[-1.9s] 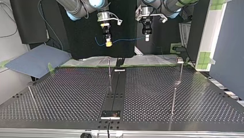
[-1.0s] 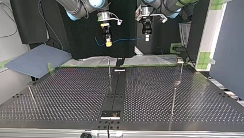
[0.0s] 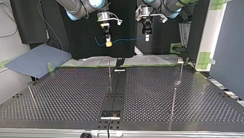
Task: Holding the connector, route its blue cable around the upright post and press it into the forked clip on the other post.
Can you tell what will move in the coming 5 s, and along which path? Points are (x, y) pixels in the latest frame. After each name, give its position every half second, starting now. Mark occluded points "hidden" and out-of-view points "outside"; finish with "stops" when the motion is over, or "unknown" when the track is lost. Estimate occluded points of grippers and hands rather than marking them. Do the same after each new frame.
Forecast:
thin blue cable: (133, 40) (133, 40) (133, 40) (133, 40) (133, 40) (132, 41) (131, 42) (131, 43) (132, 48) (135, 55) (138, 64)
robot's left gripper: (147, 40) (147, 40) (147, 40) (147, 40) (147, 40) (147, 40) (145, 43) (145, 43) (146, 47) (153, 52) (160, 62)
robot's right gripper: (109, 44) (109, 44) (109, 44) (109, 44) (109, 44) (109, 44) (106, 46) (106, 42) (107, 51) (109, 61) (108, 72)

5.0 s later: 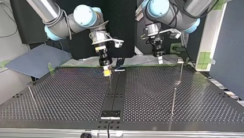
thin blue cable: (138, 64) (143, 72) (151, 81) (157, 89) (157, 93) (155, 92) (152, 91) (150, 87) (149, 84) (148, 81) (147, 78)
robot's left gripper: (160, 62) (173, 71) (196, 84) (205, 101) (206, 105) (194, 104) (183, 102) (182, 98) (178, 95) (177, 94) (173, 91)
robot's right gripper: (108, 72) (109, 80) (111, 85) (118, 91) (118, 96) (120, 94) (121, 91) (123, 81) (118, 76) (113, 71) (111, 64)

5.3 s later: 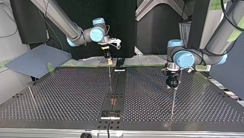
thin blue cable: (147, 76) (146, 75) (144, 73) stops
robot's left gripper: (172, 90) (172, 90) (171, 90) (172, 90) (172, 90) (172, 89) (172, 88) (176, 85) (183, 79) (189, 85) (199, 94)
robot's right gripper: (111, 61) (108, 56) (100, 50) (95, 44) (90, 48) (92, 48) (95, 46) stops

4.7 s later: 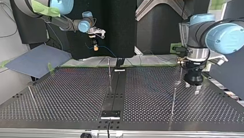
robot's left gripper: (193, 89) (202, 96) (193, 90) (185, 82) (185, 78) (190, 75) (187, 78) (175, 83) (159, 81) (148, 77) (150, 80)

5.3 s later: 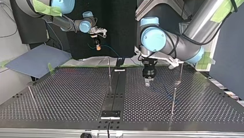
robot's left gripper: (149, 82) (156, 88) (152, 86) (147, 79) (140, 73) (136, 69) (130, 62) (127, 59) (126, 54) (123, 55) (121, 52)

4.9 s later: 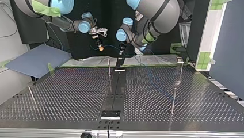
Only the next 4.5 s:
robot's left gripper: (121, 52) (122, 54) (122, 55) (120, 54) (119, 54) (117, 54) (115, 55) (115, 56) (115, 57) (113, 57)
robot's right gripper: (101, 48) (100, 48) (100, 48) (98, 50) (97, 52) (93, 55) (92, 57) (92, 59) (91, 61) (91, 61)

